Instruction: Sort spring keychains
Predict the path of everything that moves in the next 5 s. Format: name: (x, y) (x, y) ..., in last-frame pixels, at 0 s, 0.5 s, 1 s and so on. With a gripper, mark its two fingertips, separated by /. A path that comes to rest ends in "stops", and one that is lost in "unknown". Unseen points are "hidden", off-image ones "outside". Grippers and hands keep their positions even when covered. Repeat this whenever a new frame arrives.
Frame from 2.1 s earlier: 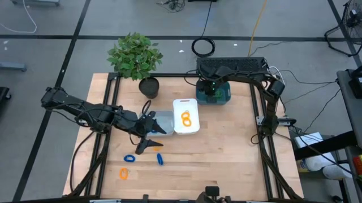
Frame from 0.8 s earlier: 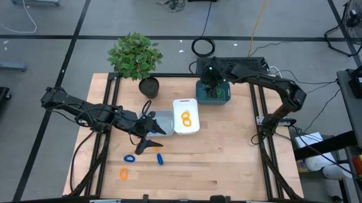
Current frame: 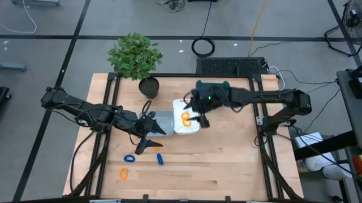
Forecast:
orange spring keychain: (158, 147) (158, 147) (158, 147) hidden hidden hidden hidden hidden hidden hidden (166, 144)
robot's left gripper: (166, 134)/(163, 145) (165, 135)/(162, 146) (165, 135)/(162, 146) (160, 138)/(157, 149) (155, 142)/(151, 152) (157, 145)/(152, 154) (157, 146)/(153, 155) (154, 152)/(154, 153) (155, 151)/(155, 151) (160, 151)/(160, 151) (163, 147)/(163, 147)
robot's right gripper: (186, 118)/(184, 108) (181, 138)/(177, 127) (182, 142)/(179, 131) (185, 141)/(181, 129) (193, 137)/(189, 125) stops

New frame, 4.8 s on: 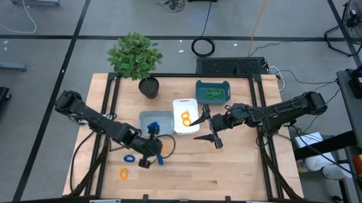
orange spring keychain: (165, 148) (167, 138) (168, 133) (169, 128) (174, 127) (180, 128) (186, 129) (190, 126) (193, 121) (196, 115) hidden
robot's left gripper: (162, 151)/(162, 151) (164, 142)/(164, 142) (166, 138)/(166, 138) (168, 133)/(168, 133) (175, 132)/(175, 132) (184, 133)/(184, 134) (186, 135)/(186, 135) (185, 134)/(185, 137) (175, 136)/(174, 143) (165, 137)/(164, 145) (159, 138)/(159, 146)
robot's right gripper: (193, 138)/(189, 126) (193, 136)/(190, 124) (190, 133)/(188, 121) (188, 134)/(187, 121) (187, 131)/(187, 119) (187, 130)/(187, 120) (187, 127)/(187, 125) (188, 126)/(188, 126) (196, 123)/(196, 122) (198, 113)/(198, 113) (192, 108)/(192, 108)

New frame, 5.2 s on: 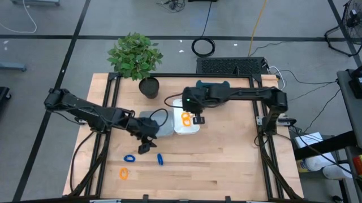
robot's left gripper: (157, 139)/(157, 147) (149, 148)/(149, 156) (145, 154)/(145, 162) (142, 158)/(140, 166) (136, 159)/(136, 168) (127, 172)/(128, 179) (118, 176)/(119, 184) (117, 171)/(116, 179) (125, 174)/(124, 182) (126, 175)/(126, 178) (130, 174)/(130, 174)
robot's right gripper: (190, 110)/(190, 110) (186, 115)/(186, 115) (184, 118)/(184, 113) (185, 115)/(185, 105) (191, 107)/(191, 95) (192, 105)/(192, 93) stops

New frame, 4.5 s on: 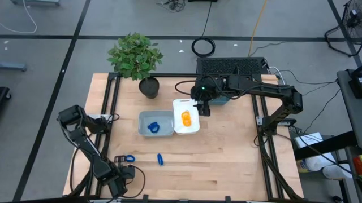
orange spring keychain: hidden hidden (140, 161) (145, 155) (154, 146) (163, 138) (168, 137) (173, 136) (176, 133) (191, 118) (189, 118)
robot's left gripper: (126, 175)/(126, 178) (130, 174)/(130, 174) (137, 169)/(137, 170) (145, 160)/(145, 161) (153, 153)/(153, 153) (165, 141)/(165, 141) (173, 136)/(173, 136) (172, 139)/(172, 139) (173, 132)/(173, 138) (168, 126)/(168, 138) (161, 134)/(161, 145)
robot's right gripper: (193, 106)/(193, 94) (193, 106)/(193, 94) (194, 108)/(193, 96) (187, 115)/(186, 102) (180, 133)/(177, 119) (174, 142)/(171, 127) (173, 140)/(170, 127) (172, 135)/(171, 132) (175, 134)/(175, 134) (191, 118)/(191, 118) (194, 102)/(194, 102)

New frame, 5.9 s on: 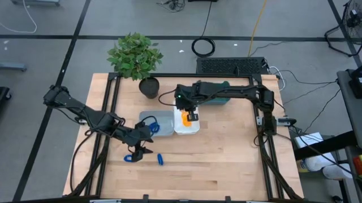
robot's left gripper: (154, 142)/(153, 152) (153, 143)/(153, 153) (153, 143)/(153, 153) (152, 147)/(150, 157) (147, 148)/(145, 158) (139, 151)/(137, 162) (133, 157)/(131, 168) (130, 160)/(130, 170) (129, 156)/(129, 166) (130, 162)/(130, 167) (132, 163)/(132, 164)
robot's right gripper: (184, 108)/(184, 108) (185, 114)/(185, 114) (185, 115)/(184, 111) (186, 115)/(184, 105) (185, 113)/(184, 102) (184, 110)/(184, 99) (183, 113)/(182, 99) (190, 116)/(189, 101) (190, 116)/(189, 102) (190, 118)/(188, 104) (190, 122)/(188, 108)

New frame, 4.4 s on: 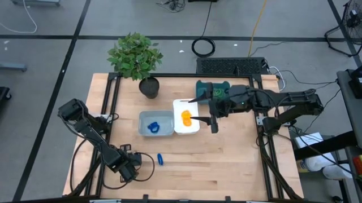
blue spring keychain: hidden hidden (141, 148) (150, 135) (157, 126) (165, 123) (169, 122) (167, 119) (162, 118) (157, 123) (156, 125)
robot's left gripper: (130, 161)/(130, 167) (131, 164)/(131, 165) (141, 153)/(141, 154) (150, 140)/(150, 140) (157, 129)/(157, 129) (167, 127)/(167, 127) (170, 124)/(170, 124) (170, 122)/(170, 123) (163, 119)/(163, 120) (159, 124)/(159, 124) (154, 127)/(154, 127)
robot's right gripper: (190, 117)/(188, 103) (190, 121)/(188, 107) (191, 123)/(190, 109) (187, 130)/(186, 116) (188, 130)/(187, 116) (188, 125)/(187, 112) (187, 124)/(186, 111) (201, 124)/(200, 113) (222, 126)/(221, 115) (224, 128)/(223, 117) (225, 127)/(224, 117)

